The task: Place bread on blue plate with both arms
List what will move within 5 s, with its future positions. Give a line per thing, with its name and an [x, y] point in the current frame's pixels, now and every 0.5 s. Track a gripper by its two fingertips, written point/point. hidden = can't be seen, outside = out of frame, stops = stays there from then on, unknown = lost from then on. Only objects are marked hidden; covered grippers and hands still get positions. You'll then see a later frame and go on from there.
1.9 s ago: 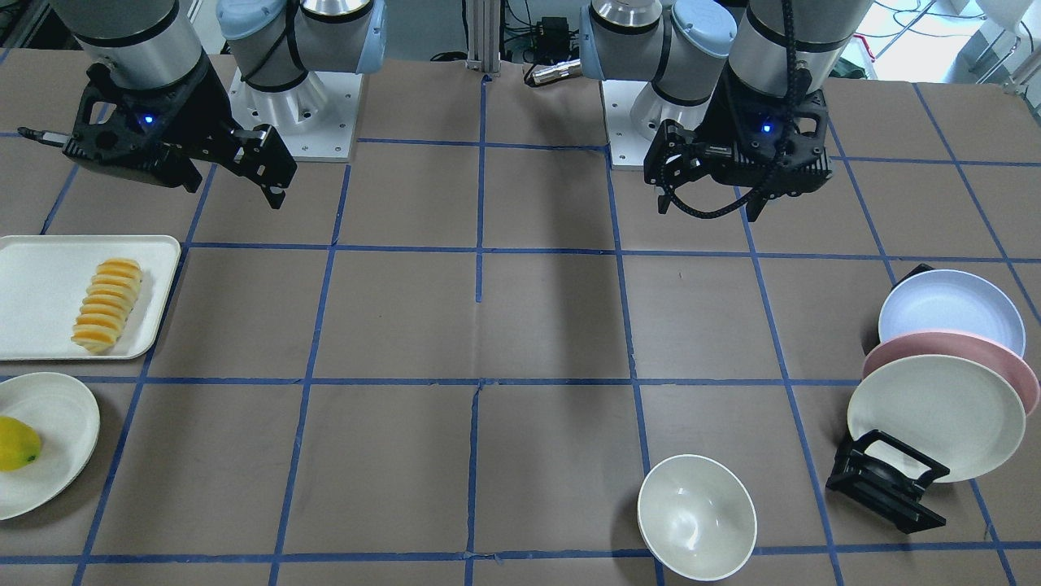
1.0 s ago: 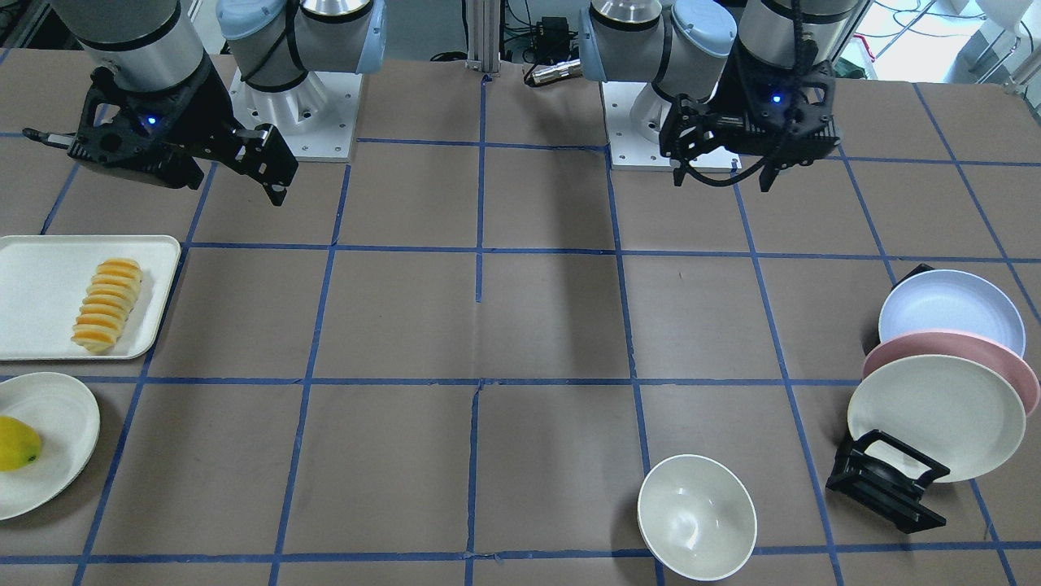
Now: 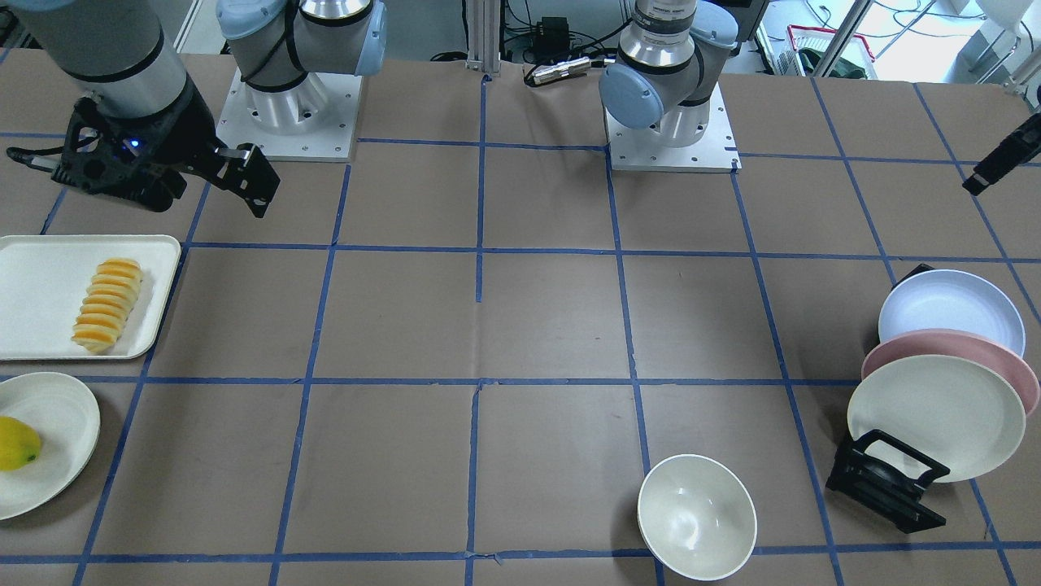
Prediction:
ridged yellow bread: [107, 304] [107, 304] [107, 304] [107, 304] [107, 304] [107, 304] [100, 302] [93, 299] [103, 300] [129, 304] [157, 304]
blue plate: [952, 321] [952, 321] [952, 321] [952, 321] [952, 321] [952, 321] [949, 319] [946, 318] [935, 291] [915, 240] [841, 241]
robot's left gripper: [1013, 158]/[970, 190] [1023, 206]/[991, 241] [1011, 241]/[982, 275] [1023, 255]/[992, 285] [1020, 270]/[991, 298] [1007, 280]/[986, 300] [991, 286]/[977, 298] [982, 295]/[981, 296] [988, 285]/[988, 285] [985, 224]/[985, 224] [917, 187]/[917, 187]
robot's right gripper: [257, 211]/[182, 194] [153, 239]/[79, 222] [107, 265]/[40, 253] [108, 281]/[48, 271] [115, 295]/[59, 286] [134, 310]/[84, 301] [132, 313]/[99, 308] [109, 308]/[100, 306] [106, 310]/[96, 308] [143, 315]/[136, 313] [156, 311]/[149, 309]

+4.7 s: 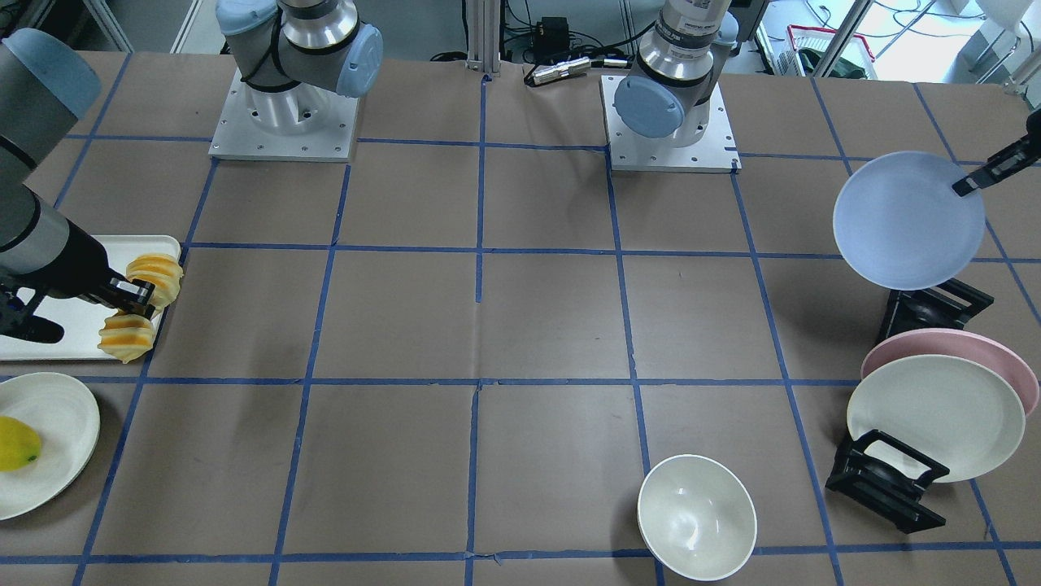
ridged yellow bread: [140, 306] [168, 303] [198, 300] [244, 301] [291, 303] [343, 311] [397, 325] [448, 346] [489, 363] [498, 367] [508, 372]
blue plate: [908, 220] [796, 256] [686, 292] [607, 330] [528, 367] [497, 379] stops
robot's left gripper: [959, 194]/[959, 194] [882, 201]/[882, 201] [748, 278]/[748, 278] [627, 329]/[627, 329] [576, 347]/[576, 347] [548, 351]/[548, 352] [590, 343]/[555, 354] [728, 275]/[662, 286] [751, 212]/[677, 210] [737, 209]/[662, 198] [751, 194]/[674, 187]
robot's right gripper: [150, 314]/[142, 312] [165, 310]/[158, 308] [206, 307]/[198, 305] [242, 306]/[235, 303] [298, 310]/[291, 307] [348, 319]/[342, 316] [406, 331]/[399, 327] [472, 342]/[465, 340] [495, 355]/[488, 354] [501, 367]/[494, 366] [514, 373]/[483, 371]

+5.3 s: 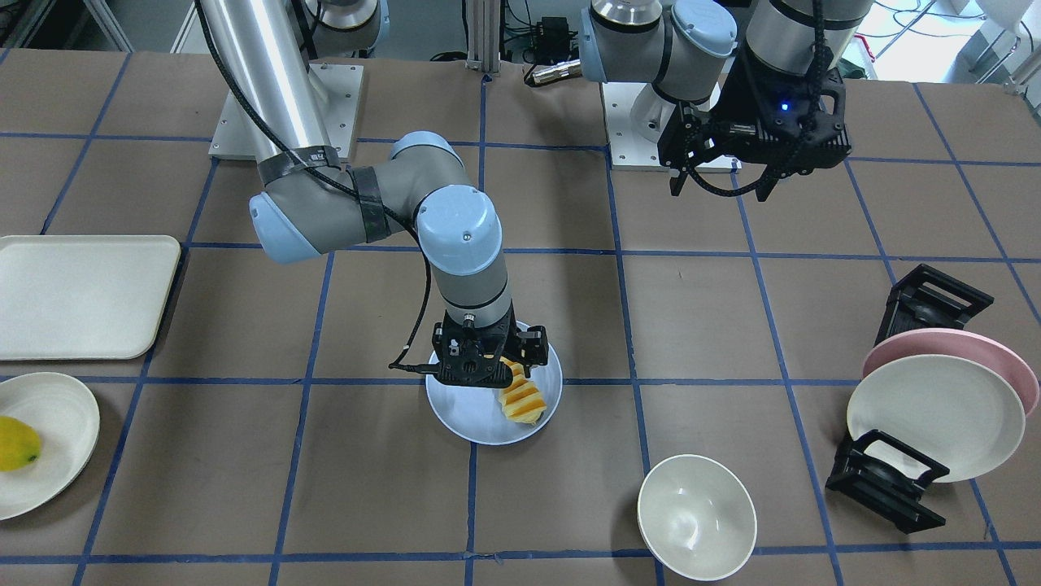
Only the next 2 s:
robot's right gripper: [523, 370]/[471, 368] [479, 358]/[415, 354] [357, 318]/[287, 308] [317, 238]/[243, 226] [300, 213]/[225, 201]

